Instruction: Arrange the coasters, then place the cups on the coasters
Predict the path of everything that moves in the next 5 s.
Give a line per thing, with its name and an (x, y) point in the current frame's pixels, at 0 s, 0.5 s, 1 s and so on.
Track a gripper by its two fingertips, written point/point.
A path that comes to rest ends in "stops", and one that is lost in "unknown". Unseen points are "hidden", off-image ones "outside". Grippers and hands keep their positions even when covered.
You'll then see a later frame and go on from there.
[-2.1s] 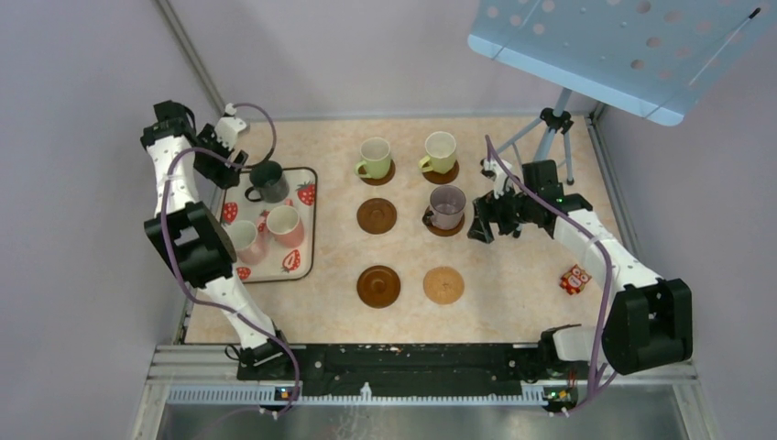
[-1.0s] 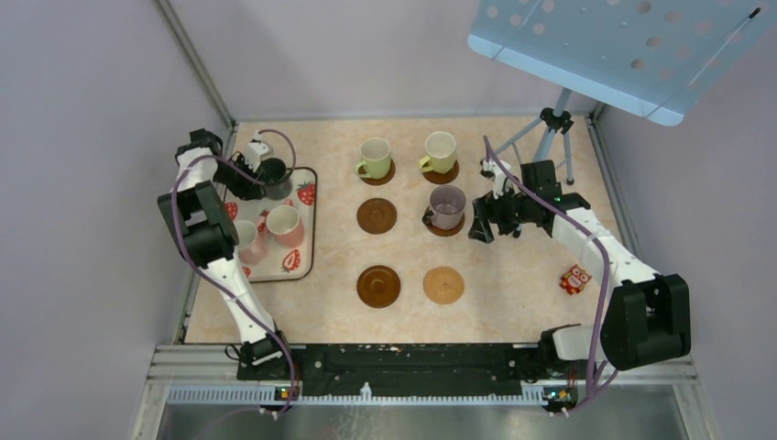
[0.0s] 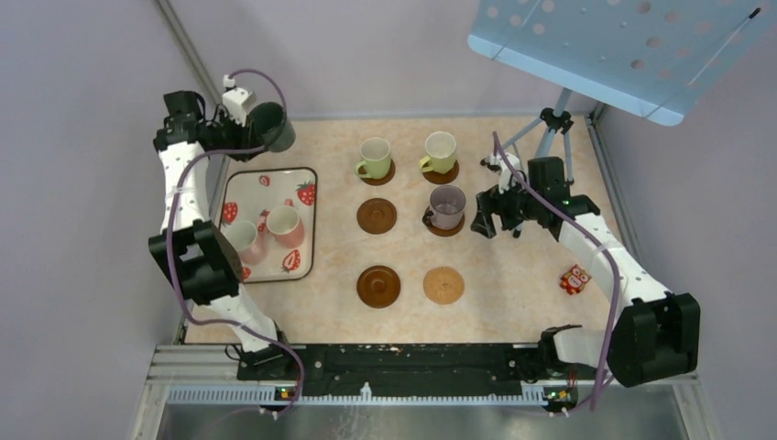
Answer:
dark green mug: (270, 128) (307, 154) (345, 181) (376, 203) stops
robot's left gripper: (264, 146)/(268, 148) (345, 185)/(348, 188) (362, 215)/(365, 218) (364, 217)/(367, 219) (365, 220)/(368, 223) (352, 215)/(373, 233) (303, 186)/(326, 208) (263, 202)/(279, 229) (264, 206)/(272, 236) (272, 214)/(279, 238) (277, 215)/(286, 233)

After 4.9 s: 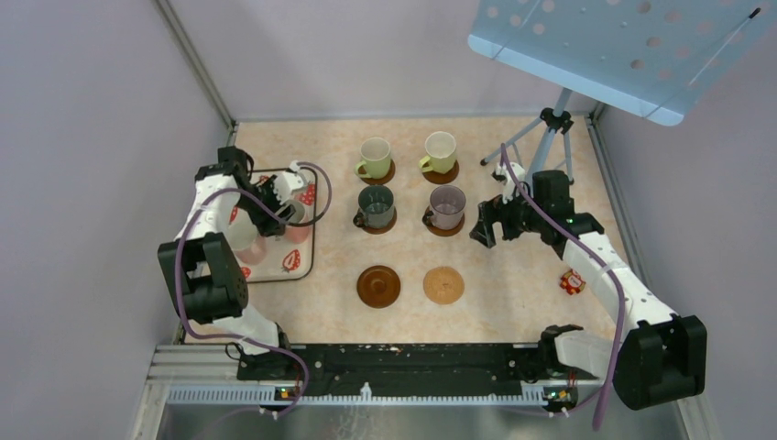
robot's left gripper: (276, 215)/(285, 233) (278, 218)/(288, 237) (258, 184)/(267, 209) (284, 170)/(297, 190) (292, 186)/(305, 203) (269, 191)/(283, 207) (257, 201)/(272, 216) (242, 182)/(253, 204) (241, 202)/(243, 224) (253, 207)/(252, 227) (264, 210)/(261, 229)

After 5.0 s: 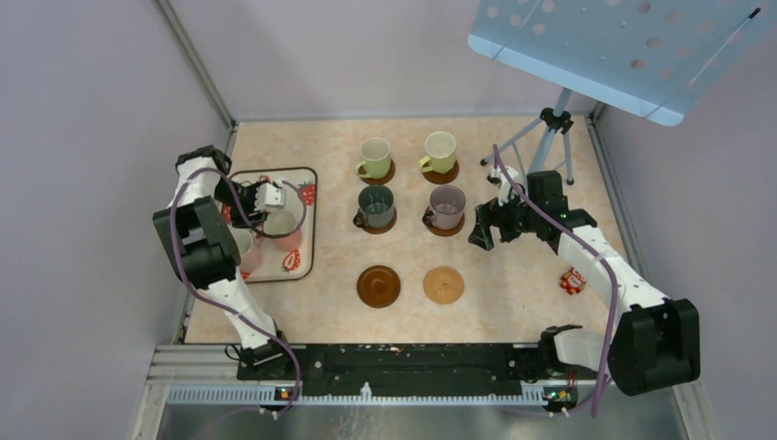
salmon pink mug: (282, 230) (282, 230) (287, 212) (287, 203) (291, 201) (293, 177) (322, 153) (398, 184) (441, 246) (446, 267) (446, 271)
robot's left gripper: (264, 210)/(262, 228) (268, 223)/(267, 230) (269, 219)/(269, 222) (270, 215)/(271, 220) (278, 219)/(281, 224) (281, 213)/(282, 215) (311, 170)/(314, 172) (396, 215)/(398, 218) (422, 273)/(424, 276) (425, 292)/(427, 294) (425, 291)/(427, 293)
robot's right gripper: (470, 238)/(493, 224) (470, 239)/(493, 225) (470, 240)/(493, 225) (470, 240)/(493, 225) (470, 240)/(493, 225) (470, 240)/(493, 225) (473, 237)/(498, 223) (480, 229)/(509, 219) (491, 225)/(522, 220) stops

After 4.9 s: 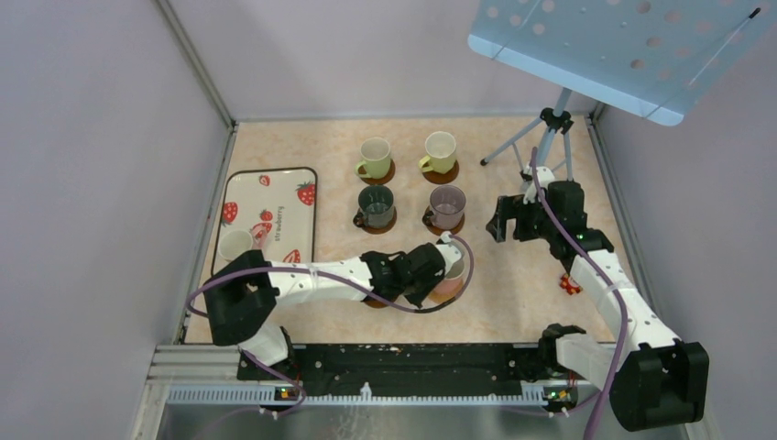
pale pink mug: (243, 249) (243, 249) (243, 249) (243, 249) (243, 249) (243, 249) (243, 249) (243, 249) (238, 234) (256, 211) (263, 206)
robot's left gripper: (425, 291)/(427, 293) (427, 292)/(429, 294) (421, 293)/(429, 305) (422, 296)/(430, 311) (407, 285)/(415, 318) (339, 213)/(354, 240) (254, 206)/(271, 227) (255, 221)/(263, 236) (259, 222)/(260, 224) (281, 204)/(281, 207) (288, 204)/(287, 207)

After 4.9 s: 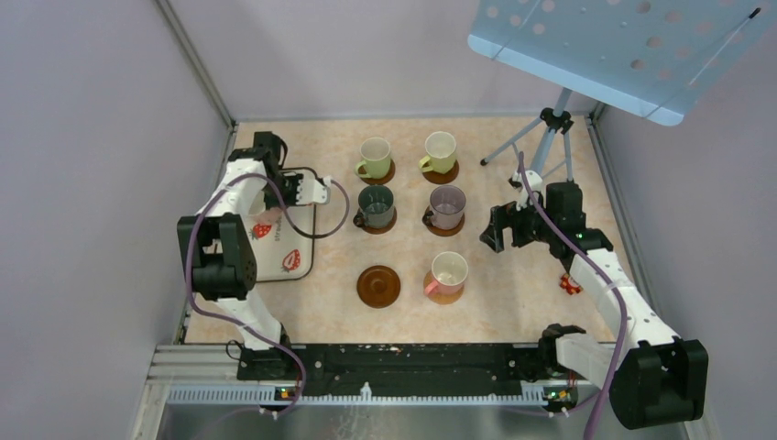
pale pink mug: (262, 207) (266, 204) (269, 205) (273, 206) (270, 207) (265, 211) (261, 216) (262, 215) (263, 213) (275, 206) (307, 203)
robot's left gripper: (286, 204)/(286, 207) (287, 199)/(286, 209) (292, 182)/(291, 201) (310, 190)/(311, 194) (296, 208)/(297, 209) (286, 223)/(287, 226) (262, 227)/(267, 234) (238, 223)/(262, 234) (249, 229)/(258, 232) (260, 225)/(263, 226) (296, 221)/(299, 223)

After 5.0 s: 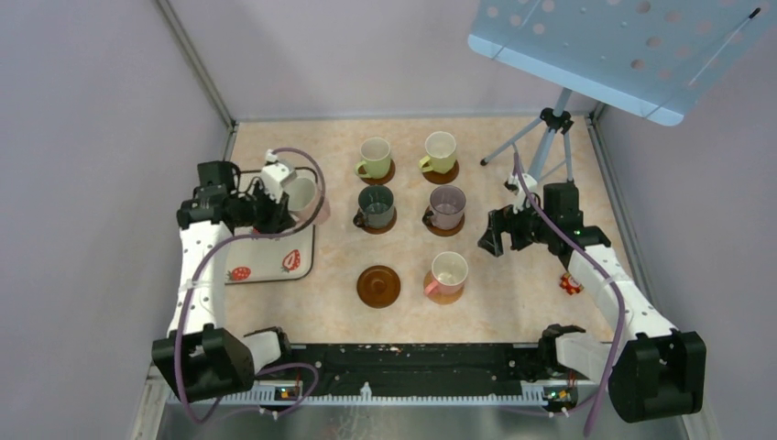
pale pink mug: (305, 201) (355, 244) (378, 269) (379, 267) (381, 267) (382, 269) (380, 272) stops
robot's left gripper: (292, 220)/(295, 222) (339, 259)/(341, 262) (357, 281)/(359, 284) (358, 281)/(361, 284) (362, 279)/(365, 282) (363, 278)/(368, 284) (361, 268)/(371, 284) (358, 266)/(370, 288) (352, 265)/(366, 294) (362, 258)/(376, 288) (356, 261)/(368, 292)

